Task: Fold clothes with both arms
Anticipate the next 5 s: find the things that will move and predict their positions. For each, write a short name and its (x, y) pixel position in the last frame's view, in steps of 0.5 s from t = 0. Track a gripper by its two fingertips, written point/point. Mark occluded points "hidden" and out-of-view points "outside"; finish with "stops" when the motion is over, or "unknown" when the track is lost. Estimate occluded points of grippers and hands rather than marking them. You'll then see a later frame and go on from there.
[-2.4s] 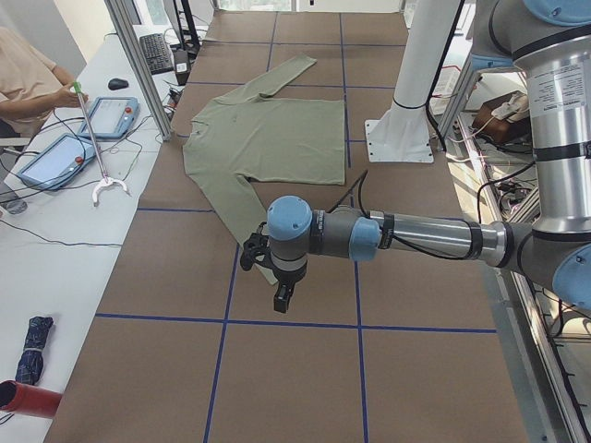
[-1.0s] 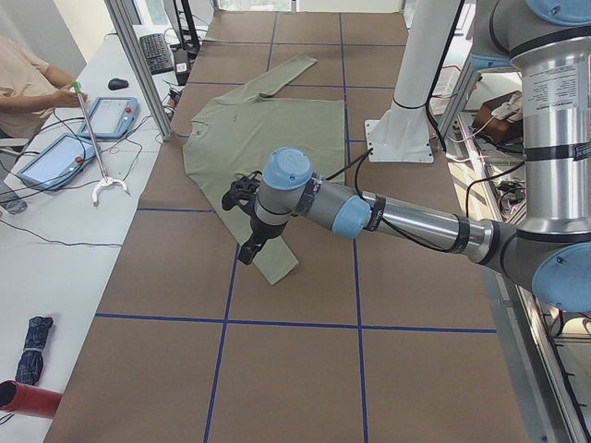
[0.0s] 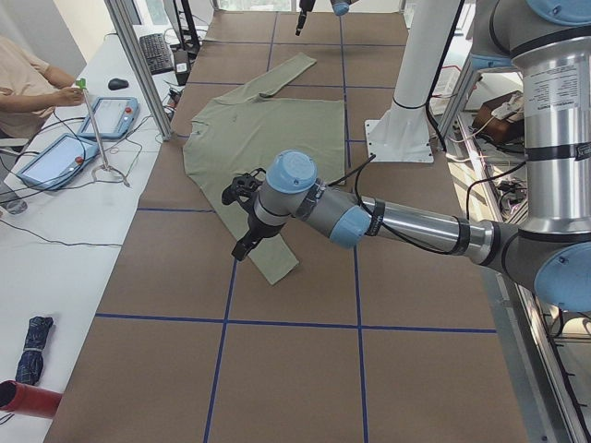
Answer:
robot's right gripper: (298, 37)/(298, 32) (301, 51)/(302, 46) (301, 56)/(301, 52) (300, 58)/(300, 54) (300, 57)/(300, 53) (300, 57)/(300, 54) (300, 56)/(300, 56) (298, 53)/(298, 53) (284, 49)/(284, 48) (261, 52)/(261, 52) (240, 71)/(240, 71)

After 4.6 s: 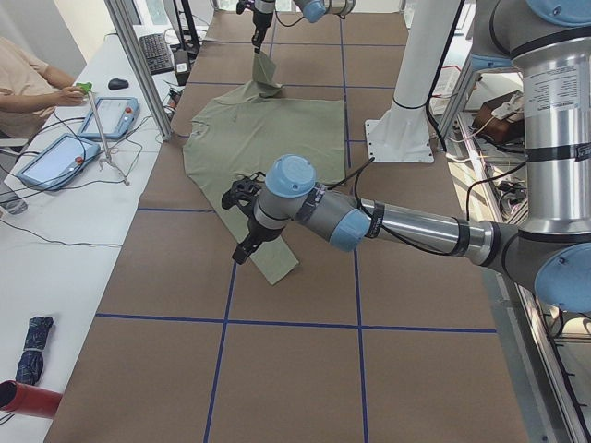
robot's left gripper: (241, 260)/(264, 237) (241, 261)/(264, 238) (241, 263)/(264, 240) (242, 264)/(264, 241) (237, 260)/(260, 237) (216, 243)/(242, 223) (237, 236)/(259, 218) (278, 259)/(296, 243) (289, 271)/(307, 256) (286, 268)/(302, 256) (284, 268)/(297, 258)
robot's right gripper: (257, 54)/(257, 54) (239, 78)/(239, 77) (243, 116)/(243, 115) (238, 124)/(239, 123) (232, 128)/(238, 121) (221, 112)/(233, 100) (227, 66)/(233, 55) (257, 34)/(256, 25) (265, 29)/(263, 20) stops

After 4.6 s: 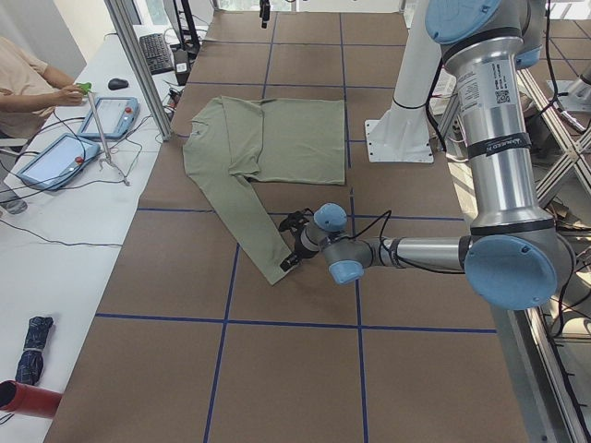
olive green long-sleeved shirt: (258, 157) (258, 157) (258, 156) (259, 152) (259, 148) (261, 143) stops
robot's left gripper: (284, 268)/(301, 256) (284, 267)/(296, 259) (289, 263)/(292, 261) (271, 230)/(272, 230) (237, 168)/(237, 168) (228, 108)/(228, 108) (247, 84)/(247, 83) (261, 91)/(266, 85) (263, 95)/(274, 81) (248, 115)/(263, 102) (237, 146)/(257, 135)
robot's right gripper: (265, 29)/(263, 19) (265, 29)/(263, 19) (265, 29)/(263, 20) (265, 29)/(263, 20) (265, 30)/(264, 20) (265, 30)/(264, 20) (266, 30)/(264, 20) (266, 30)/(264, 20) (266, 34)/(264, 24) (263, 56)/(263, 45) (249, 92)/(250, 78)

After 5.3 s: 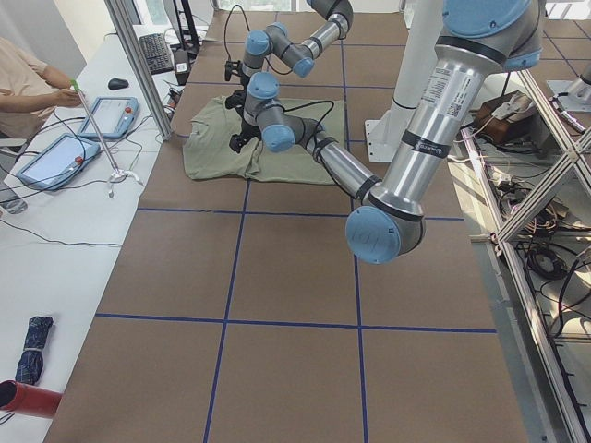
robot's left gripper: (238, 151)/(258, 140) (239, 153)/(259, 142) (239, 154)/(259, 142) (239, 155)/(259, 143) (240, 155)/(259, 143) (240, 154)/(260, 141) (241, 150)/(259, 137) (241, 149)/(259, 136) (243, 147)/(260, 132) (271, 148)/(281, 130) (310, 158)/(313, 138)
robot's right gripper: (245, 110)/(247, 97) (249, 125)/(250, 114) (253, 128)/(253, 120) (253, 127)/(252, 120) (252, 124)/(252, 122) (251, 116)/(251, 116) (251, 101)/(251, 101) (250, 98)/(250, 98) (250, 104)/(249, 95) (280, 93)/(281, 83) (318, 89)/(321, 82)

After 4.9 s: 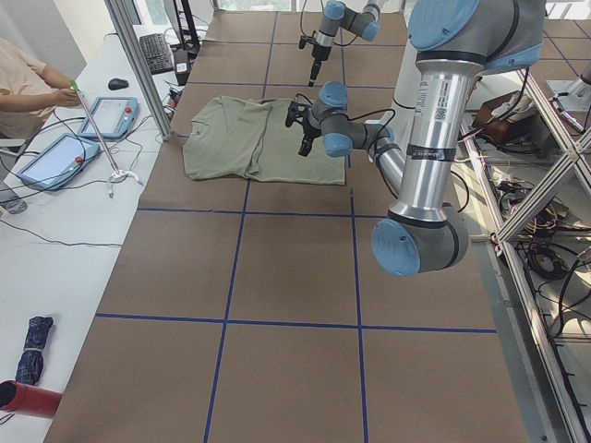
robot's left gripper: (301, 154)/(306, 134) (329, 168)/(327, 155) (336, 180)/(334, 168) (340, 184)/(338, 172) (342, 184)/(340, 173) (342, 182)/(341, 177) (340, 175)/(340, 175) (336, 157)/(336, 156) (331, 153)/(331, 153) stops
robot's right gripper: (311, 88)/(313, 80) (328, 89)/(332, 83) (329, 89)/(332, 84) (329, 89)/(333, 84) (330, 89)/(334, 84) (331, 90)/(334, 85) (331, 92)/(335, 87) (331, 94)/(336, 90) (334, 100)/(341, 95) (338, 103)/(344, 98) (340, 105)/(344, 101)

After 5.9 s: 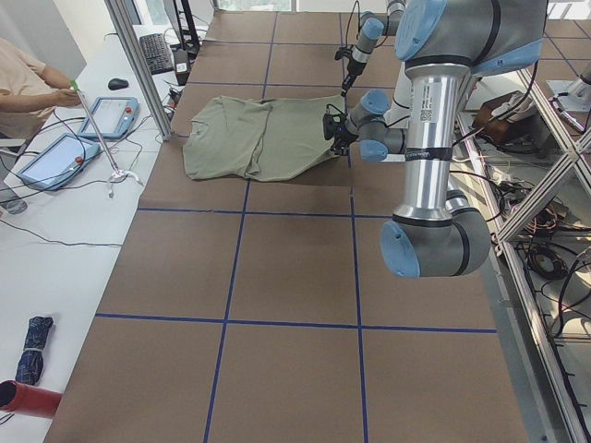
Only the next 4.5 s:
olive green long-sleeved shirt: (263, 138) (272, 138) (280, 139) (279, 140) (274, 141) stops
robot's left gripper: (333, 149)/(333, 149) (357, 117)/(357, 117) (342, 111)/(342, 111) (279, 125)/(279, 124) (246, 146)/(247, 145) (229, 167)/(229, 167) (227, 173)/(229, 168) (240, 174)/(250, 158) (277, 182)/(284, 163) (299, 187)/(301, 171)
robot's right gripper: (343, 96)/(343, 96) (356, 62)/(356, 62) (344, 50)/(344, 50) (298, 61)/(298, 61) (263, 71)/(264, 71) (248, 87)/(248, 87) (248, 95)/(249, 94) (249, 95)/(254, 87) (252, 92)/(257, 83) (252, 92)/(257, 83)

